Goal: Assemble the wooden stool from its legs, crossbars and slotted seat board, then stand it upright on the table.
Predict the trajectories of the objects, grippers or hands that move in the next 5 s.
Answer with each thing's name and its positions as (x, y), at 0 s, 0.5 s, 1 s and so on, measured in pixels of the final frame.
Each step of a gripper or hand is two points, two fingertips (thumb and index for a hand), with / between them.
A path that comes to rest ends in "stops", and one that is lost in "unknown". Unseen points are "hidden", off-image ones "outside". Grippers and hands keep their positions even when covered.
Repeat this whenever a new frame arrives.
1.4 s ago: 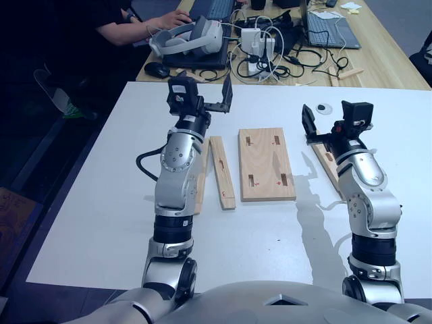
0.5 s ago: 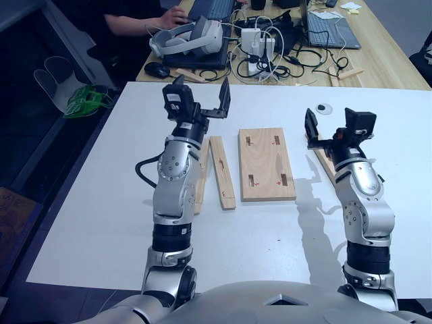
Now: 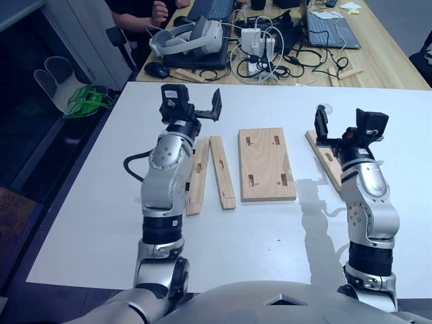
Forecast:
short wooden crossbar with black ends: (190, 172) (190, 172) (190, 172) (190, 172) (188, 171) (187, 170) (186, 169) (184, 167) (182, 166) (183, 167) (183, 157)
left gripper: (173, 86)/(219, 88) (167, 117)/(209, 121) (162, 147)/(199, 154) (157, 177)/(190, 186) (156, 176)/(187, 185) (155, 176)/(185, 184) (154, 175)/(183, 183) (154, 175)/(182, 182) (154, 175)/(182, 182) (164, 175)/(180, 181) (171, 168)/(180, 173)
right gripper: (320, 105)/(358, 109) (321, 110)/(358, 115) (323, 115)/(359, 122) (324, 120)/(359, 129) (323, 118)/(358, 128) (322, 116)/(356, 126) (322, 115)/(355, 126) (322, 117)/(356, 128) (323, 119)/(356, 130) (323, 117)/(356, 128) (324, 109)/(357, 119)
human hand on the left: (159, 4)/(166, 8) (150, 27)/(154, 32) (141, 50)/(141, 55) (132, 73)/(129, 79) (130, 68)/(130, 74) (127, 63)/(132, 69) (125, 64)/(132, 70) (123, 76)/(130, 81) (121, 88)/(128, 92) (123, 86)/(129, 90) (127, 84)/(132, 88)
human hand on the right: (178, 6)/(185, 6) (177, 7)/(184, 7) (176, 8)/(184, 9) (175, 9)/(183, 10) (173, 13)/(179, 14) (170, 16)/(176, 18) (169, 18)/(173, 21) outside outside (153, 38)/(160, 39) (147, 38)/(155, 40)

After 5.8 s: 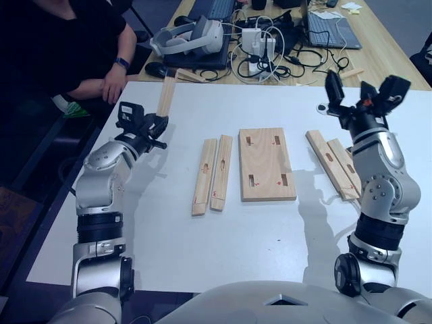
short wooden crossbar with black ends: (166, 97) (227, 51) (246, 62) (264, 73) (281, 80) (297, 84) (319, 92) (346, 102) (357, 106) (363, 111) (371, 119)
left gripper: (156, 115)/(167, 118) (206, 74)/(220, 85) (222, 80)/(234, 93) (239, 86)/(249, 100) (233, 68)/(243, 82) (214, 35)/(225, 46) (200, 18)/(209, 21) (196, 26)/(202, 15) (199, 21)/(201, 26) (202, 15)/(199, 36) (201, 15)/(196, 31)
right gripper: (330, 70)/(363, 82) (277, 37)/(289, 40) (285, 41)/(296, 41) (293, 46)/(303, 42) (303, 50)/(313, 45) (316, 56)/(326, 50) (334, 65)/(345, 59) (358, 79)/(369, 73) (365, 86)/(375, 80) (369, 93)/(379, 88) (385, 101)/(395, 96)
human hand on the left: (108, 82)/(116, 88) (70, 76)/(78, 74) (81, 104)/(88, 106) (92, 132)/(98, 139) (96, 145)/(101, 153) (95, 146)/(100, 154) (93, 142)/(99, 149) (92, 126)/(98, 133) (99, 112)/(104, 120) (105, 114)/(109, 121) (106, 109)/(111, 116)
human hand on the right: (104, 96)/(110, 104) (88, 111)/(93, 125) (85, 112)/(91, 128) (83, 114)/(89, 130) (81, 115)/(88, 132) (80, 115)/(87, 132) (79, 115)/(86, 131) (82, 114)/(88, 130) (104, 101)/(110, 111) (122, 87)/(127, 93) (126, 82)/(131, 88)

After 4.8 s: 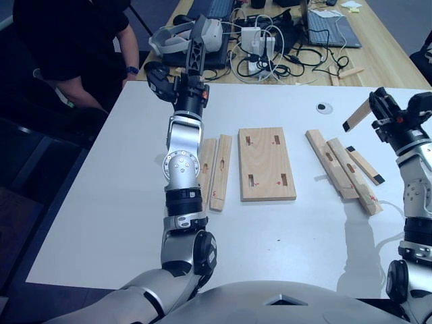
short wooden crossbar with black ends: (362, 111) (385, 132) (375, 139) (356, 131) (345, 142) (333, 142) (333, 136) (335, 133) (335, 132) (340, 133) (322, 142)
wooden leg marked 2: (331, 165) (331, 165) (331, 165) (331, 165) (331, 165) (328, 161) (325, 155) (324, 152) (325, 152) (325, 152) (302, 147)
left gripper: (201, 15)/(198, 32) (200, 16)/(194, 28) (201, 16)/(192, 30) (202, 16)/(196, 30) (202, 16)/(200, 34) (202, 16)/(206, 31) (202, 17)/(207, 34) (202, 16)/(207, 33) (202, 16)/(206, 31) (202, 19)/(209, 30) (201, 15)/(209, 34)
right gripper: (371, 93)/(381, 88) (406, 113)/(416, 109) (392, 121)/(402, 117) (369, 112)/(379, 107) (355, 126)/(364, 122) (337, 126)/(344, 122) (338, 121)/(346, 117) (336, 126)/(347, 124) (354, 70)/(378, 67) (347, 84)/(369, 84) (323, 95)/(344, 93)
human hand on the left: (107, 112)/(111, 119) (106, 103)/(113, 110) (108, 101)/(115, 108) (111, 99)/(117, 105) (116, 95)/(122, 100) (117, 94)/(124, 98) (116, 96)/(123, 100) (72, 46)/(69, 46) (103, 48)/(104, 53) (133, 76)/(140, 80) (134, 73)/(141, 76)
human hand on the right: (124, 85)/(128, 91) (130, 78)/(136, 83) (133, 78)/(140, 82) (134, 76)/(141, 81) (133, 76)/(139, 80) (113, 69)/(121, 71) (61, 24)/(60, 21) outside (132, 55)/(138, 49) (116, 48)/(122, 49) (119, 55)/(126, 57)

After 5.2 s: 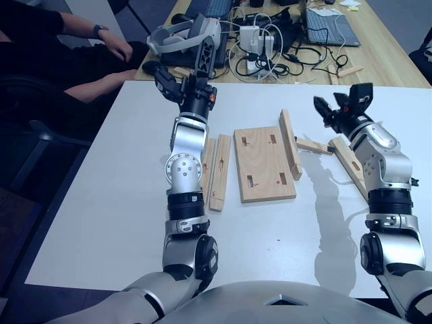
wooden leg marked 2: (291, 144) (291, 144) (291, 144) (291, 142) (293, 139) (293, 139) (296, 137) (308, 139) (305, 160) (310, 173) (317, 181)
slotted wooden seat board: (263, 164) (263, 164) (263, 164) (263, 164) (263, 164) (263, 164) (263, 164) (263, 164) (254, 176) (252, 179) (252, 179)
left gripper: (200, 14)/(209, 36) (200, 14)/(204, 32) (200, 14)/(199, 33) (200, 14)/(197, 33) (200, 14)/(196, 32) (200, 14)/(203, 28) (200, 14)/(202, 34) (201, 15)/(201, 36) (202, 16)/(199, 35) (201, 14)/(197, 33) (200, 13)/(195, 31)
right gripper: (314, 97)/(334, 93) (301, 148)/(322, 140) (296, 163)/(316, 153) (299, 169)/(317, 158) (309, 170)/(328, 156) (305, 165)/(320, 157) (311, 161)/(322, 154) (333, 159)/(339, 152) (333, 181)/(337, 168) (342, 205)/(346, 182) (355, 222)/(356, 192)
human hand on the left: (134, 71)/(140, 74) (130, 77)/(137, 80) (126, 82)/(133, 86) (122, 88)/(128, 93) (120, 95)/(126, 101) (124, 87)/(130, 93) (125, 85)/(131, 90) (125, 85)/(132, 89) (129, 77)/(135, 82) (89, 48)/(94, 56) (42, 28)/(46, 41)
human hand on the right: (122, 59)/(129, 61) (135, 71)/(142, 72) (132, 76)/(139, 77) (130, 77)/(136, 79) (133, 73)/(139, 76) (129, 78)/(138, 70) (131, 63)/(142, 62) (113, 48)/(120, 50) (100, 53)/(107, 56) (84, 71)/(93, 80) (59, 91)/(68, 106)

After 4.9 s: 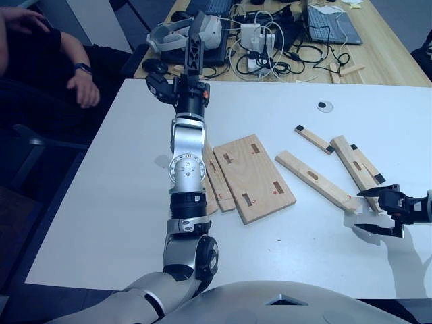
short wooden crossbar with black ends: (315, 140) (311, 140) (314, 140) (313, 141) (311, 141) (312, 116) (297, 69) (264, 30) (256, 30) stops
left gripper: (200, 11)/(195, 32) (197, 16)/(200, 28) (202, 14)/(214, 31) (203, 17)/(216, 31) (203, 20)/(214, 32) (203, 17)/(214, 30) (216, 19)/(233, 22) (246, 27)/(273, 10) (259, 38)/(280, 22) (266, 41)/(276, 34) (263, 41)/(271, 35)
right gripper: (354, 225)/(357, 194) (347, 192)/(346, 168) (312, 152)/(329, 141) (313, 155)/(327, 146) (314, 154)/(325, 147) (318, 131)/(327, 123) (306, 92)/(317, 79) (277, 62)/(290, 46) (272, 64)/(286, 47) (271, 65)/(284, 49) (274, 88)/(288, 66)
human hand on the left: (45, 18)/(49, 30) (31, 74)/(29, 91) outside outside outside outside outside outside outside outside outside
human hand on the right: (69, 87)/(80, 103) (11, 110)/(10, 123) (2, 119)/(1, 132) outside (33, 183)/(42, 191) (41, 192)/(51, 198) outside (3, 103)/(1, 111) outside outside outside

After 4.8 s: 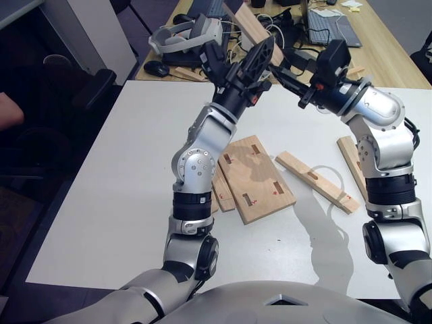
short wooden crossbar with black ends: (257, 32) (251, 30) (271, 62) (284, 88) (288, 104) (292, 112) (311, 141) (321, 158) (318, 157) (314, 142) (315, 138)
wooden leg marked 2: (317, 182) (317, 182) (317, 182) (317, 182) (317, 182) (317, 182) (317, 182) (317, 182) (315, 178) (309, 161) (310, 158)
left gripper: (267, 42)/(273, 36) (260, 39)/(268, 34) (273, 72)/(280, 77) (283, 96)/(290, 107) (287, 106)/(297, 119) (288, 101)/(302, 122) (235, 47)/(246, 63) (203, 15)/(212, 31) (203, 16)/(213, 34) (204, 20)/(224, 36) (208, 40)/(228, 42)
right gripper: (269, 65)/(283, 50) (280, 113)/(292, 84) (286, 86)/(286, 59) (288, 73)/(282, 50) (282, 80)/(281, 65) (279, 83)/(281, 74) (303, 118)/(306, 111) (317, 139)/(321, 134) (315, 139)/(319, 134) (315, 122)/(322, 119) (320, 117)/(333, 111)

